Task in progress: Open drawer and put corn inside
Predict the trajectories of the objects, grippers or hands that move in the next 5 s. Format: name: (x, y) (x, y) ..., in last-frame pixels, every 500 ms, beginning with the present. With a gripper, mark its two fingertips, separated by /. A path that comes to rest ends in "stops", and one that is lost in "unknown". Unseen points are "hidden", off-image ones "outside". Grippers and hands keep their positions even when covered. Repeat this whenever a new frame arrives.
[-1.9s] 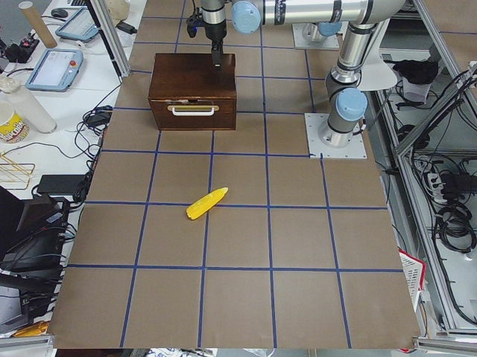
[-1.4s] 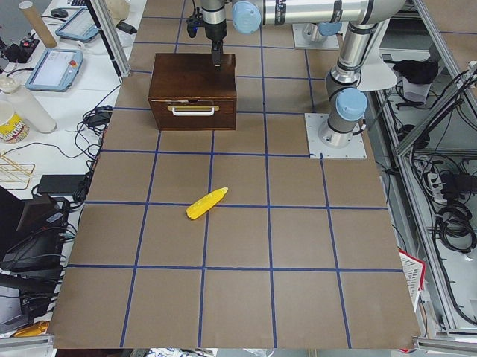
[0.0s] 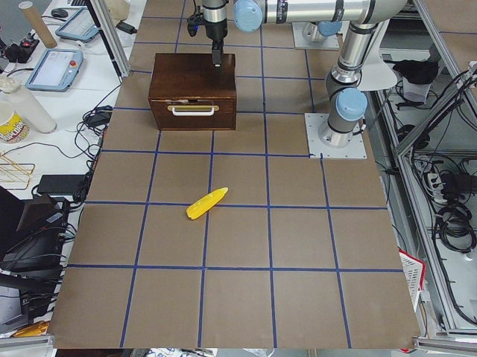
robot's left gripper: (219, 71)/(221, 57) (218, 71)/(220, 57) (213, 73)/(214, 58) (204, 90)/(205, 72) (197, 111)/(200, 91) (193, 127)/(195, 105) (192, 129)/(193, 108) stops

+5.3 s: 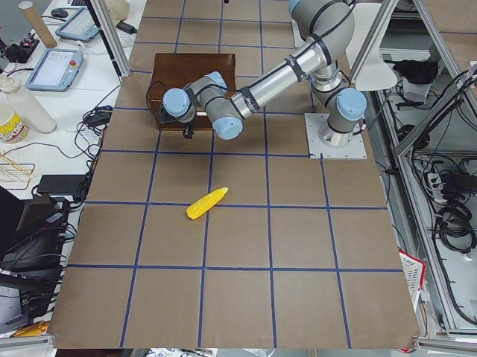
wooden drawer with white handle: (193, 110) (193, 111) (193, 111) (193, 112) (193, 113) (193, 115) (193, 116) (192, 118) (192, 120) (192, 123) (192, 127)
robot's left gripper: (192, 132)/(194, 112) (191, 133)/(194, 113) (190, 135)/(193, 115) (190, 137)/(193, 117) (189, 138)/(194, 118) (186, 139)/(191, 119) (186, 143)/(191, 123) (184, 145)/(190, 125) (186, 151)/(191, 131) (185, 155)/(191, 135) (184, 160)/(191, 140)

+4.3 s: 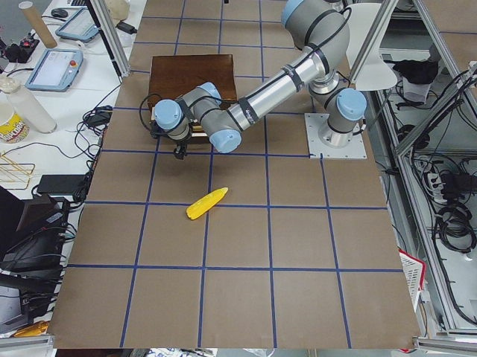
wooden drawer with white handle: (192, 122) (192, 126) (192, 129) (192, 133) (192, 135) stops
dark wooden cabinet: (193, 93) (193, 96) (193, 99) stops
robot's left gripper: (185, 154)/(191, 134) (184, 157)/(191, 137) (183, 163)/(191, 143) (181, 168)/(191, 149) (179, 170)/(190, 151) (178, 178)/(192, 160) (182, 183)/(192, 163) (193, 203)/(192, 180) (204, 210)/(196, 189) (209, 211)/(197, 193) (209, 212)/(200, 198)

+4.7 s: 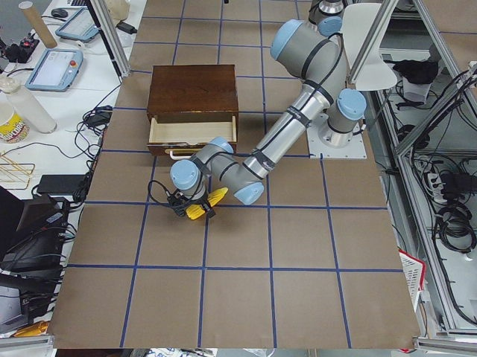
yellow corn cob: (206, 204) (203, 201) (200, 197) (197, 194) (196, 175) (195, 156) (194, 136) (191, 133) (189, 132) (188, 129) (186, 128)
robot's left gripper: (210, 212)/(198, 195) (208, 210)/(202, 201) (202, 208)/(197, 199) (190, 179)/(189, 169) (185, 131)/(186, 125) (191, 129)/(192, 123) (190, 136)/(191, 131) (187, 136)/(188, 130) (186, 136)/(187, 126) (179, 118)/(184, 100) (182, 92)/(187, 76)

